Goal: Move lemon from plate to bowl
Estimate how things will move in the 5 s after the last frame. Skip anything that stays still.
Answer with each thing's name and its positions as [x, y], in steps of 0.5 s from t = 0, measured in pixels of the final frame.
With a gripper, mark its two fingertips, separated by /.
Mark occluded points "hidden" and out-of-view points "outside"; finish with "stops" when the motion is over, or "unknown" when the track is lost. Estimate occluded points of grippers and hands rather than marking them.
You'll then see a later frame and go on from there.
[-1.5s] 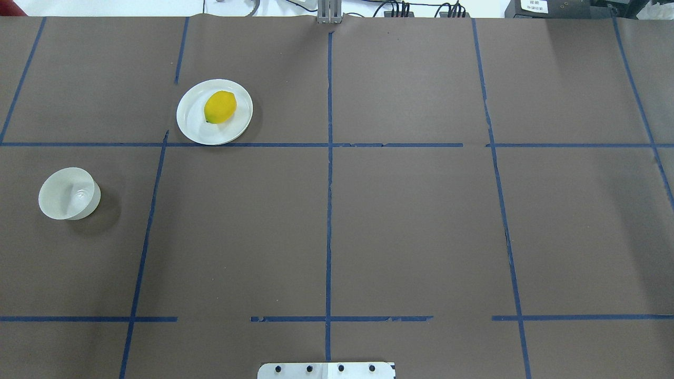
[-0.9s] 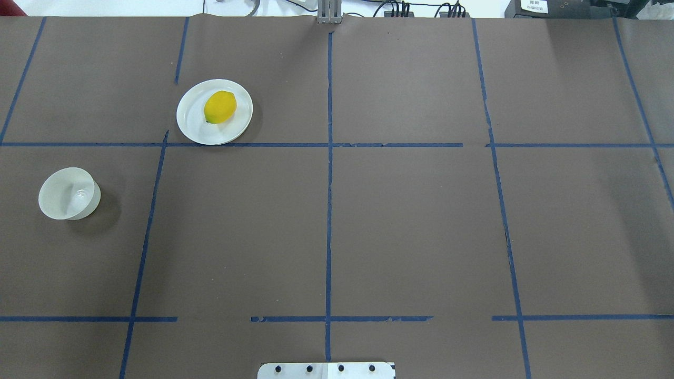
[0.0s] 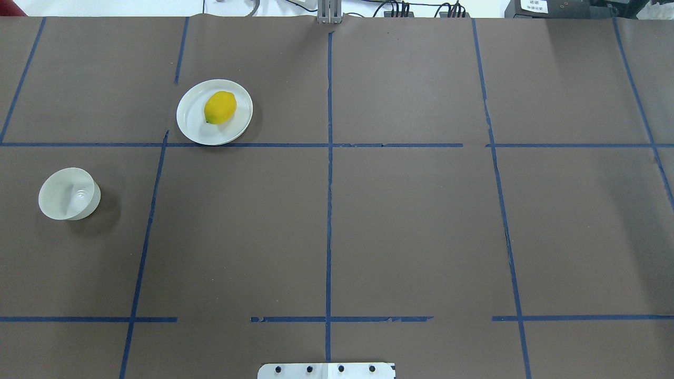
yellow lemon: [220, 106] [220, 106] [220, 106] [220, 106] [220, 106] [220, 106] [220, 106] [220, 106] [215, 106] [188, 111] [126, 137]
black robot gripper: outside outside [219, 131]/[226, 122] [228, 130]/[235, 122] [227, 124]/[234, 115] [226, 119]/[233, 111] [230, 124]/[236, 116] [230, 123]/[237, 115] [225, 121]/[231, 114] [197, 128]/[203, 120] [137, 155]/[143, 146]

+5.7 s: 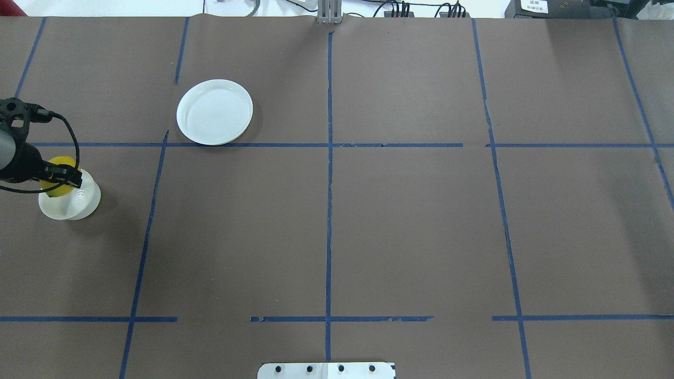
yellow lemon: [60, 176] [58, 185] [68, 198] stops
black robot gripper: [78, 186]/[81, 174] [75, 192]/[79, 179] [77, 192]/[80, 179] [66, 197]/[68, 184] outside outside outside outside outside outside outside

